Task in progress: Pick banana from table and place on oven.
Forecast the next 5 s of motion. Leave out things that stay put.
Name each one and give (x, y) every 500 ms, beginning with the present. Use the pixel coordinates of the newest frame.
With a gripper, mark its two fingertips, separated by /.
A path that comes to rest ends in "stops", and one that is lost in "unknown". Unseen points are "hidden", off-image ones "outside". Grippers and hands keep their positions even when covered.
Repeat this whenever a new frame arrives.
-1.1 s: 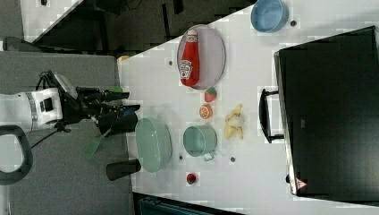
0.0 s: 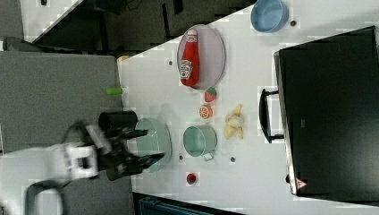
peeled toy banana: (235, 122) (235, 122) (235, 122) (235, 122) (235, 122) (233, 121) (205, 117) (176, 112) (165, 109) (246, 112) (304, 114)
black robot gripper: (148, 132)/(165, 154) (185, 123)/(200, 142) (208, 117)/(223, 135) (220, 116)/(234, 131) (224, 120)/(235, 130) (226, 123)/(235, 129) (197, 119)/(207, 127) (167, 115)/(179, 124) (155, 112)/(169, 122) (235, 117)/(248, 127) (291, 120)/(304, 130)

